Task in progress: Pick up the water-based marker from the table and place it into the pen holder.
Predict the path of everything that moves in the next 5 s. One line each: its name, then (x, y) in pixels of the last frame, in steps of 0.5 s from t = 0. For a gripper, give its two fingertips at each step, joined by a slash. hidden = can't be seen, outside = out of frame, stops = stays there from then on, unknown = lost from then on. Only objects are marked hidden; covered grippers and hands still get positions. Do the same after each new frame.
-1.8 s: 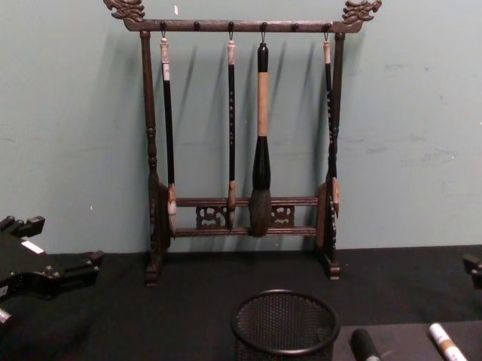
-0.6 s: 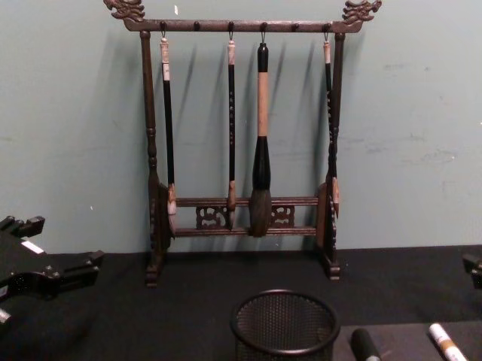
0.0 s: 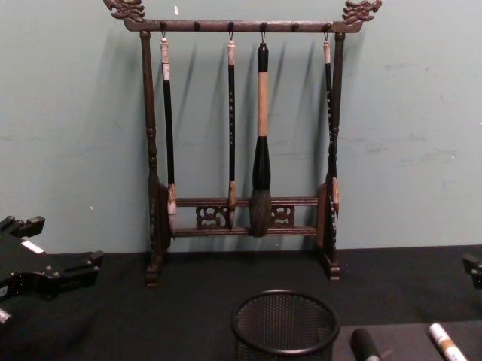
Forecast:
right gripper: (465, 262)/(480, 237) (465, 262)/(480, 238) (451, 268)/(480, 246) (430, 286)/(480, 267) (424, 306)/(480, 289) (422, 327)/(480, 310) (419, 347)/(480, 331) (420, 354)/(480, 338) (421, 359)/(480, 342) stops

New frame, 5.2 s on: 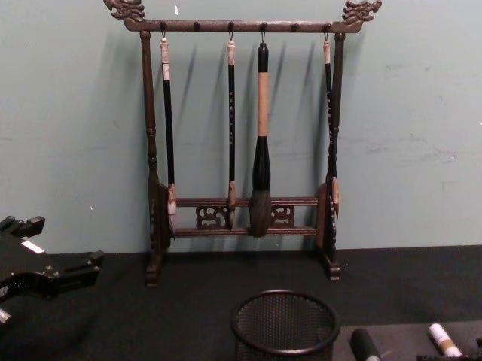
white marker with gold band: (450, 345) (450, 345) (450, 345) (448, 343) (446, 339) (432, 286) (399, 213) (323, 204) (282, 238) (268, 263) (267, 270)
right gripper: (419, 359)/(480, 344) (424, 359)/(475, 347) (429, 359)/(470, 349) (433, 356)/(464, 346) (437, 347)/(458, 339) (419, 280)/(436, 272) (377, 192)/(396, 183) (303, 183)/(322, 173) (261, 216)/(280, 206) (246, 241)/(264, 230) (245, 247)/(263, 237)

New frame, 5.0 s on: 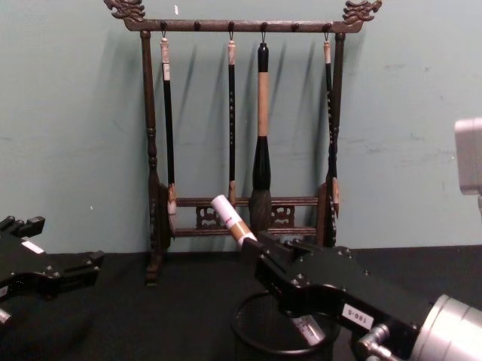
white marker with gold band: (267, 270) (270, 307) (264, 308) stops
right gripper: (245, 247)/(263, 237) (236, 247)/(267, 234) (233, 243)/(285, 221) (286, 210)/(342, 192) (361, 247)/(419, 233) (349, 319)/(407, 302) (338, 354)/(395, 329) (337, 358)/(393, 332) (337, 359)/(393, 338) (336, 359)/(393, 341) (338, 359)/(391, 341)

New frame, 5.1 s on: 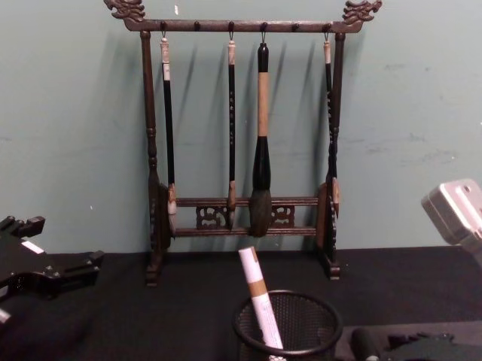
black and silver marker: (366, 347) (366, 347) (369, 340) (373, 333) (378, 257) (322, 226) (291, 252) (278, 264) (276, 277) (282, 316) (282, 316)
right gripper: (338, 359)/(391, 341) (350, 359)/(379, 347) (354, 339)/(377, 329) (359, 319)/(376, 310) (346, 226)/(366, 218) (294, 196)/(316, 185) (262, 220)/(284, 208) (248, 231)/(270, 219) (242, 237)/(268, 224) (230, 239)/(275, 220) (246, 202)/(303, 184)

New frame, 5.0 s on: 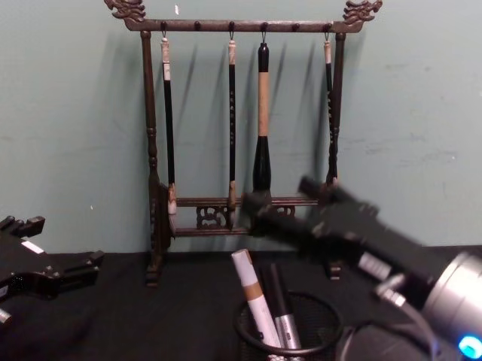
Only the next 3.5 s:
right gripper: (246, 202)/(303, 184) (306, 233)/(364, 214) (366, 264)/(425, 243) (414, 288)/(474, 266) (413, 285)/(474, 264) stops

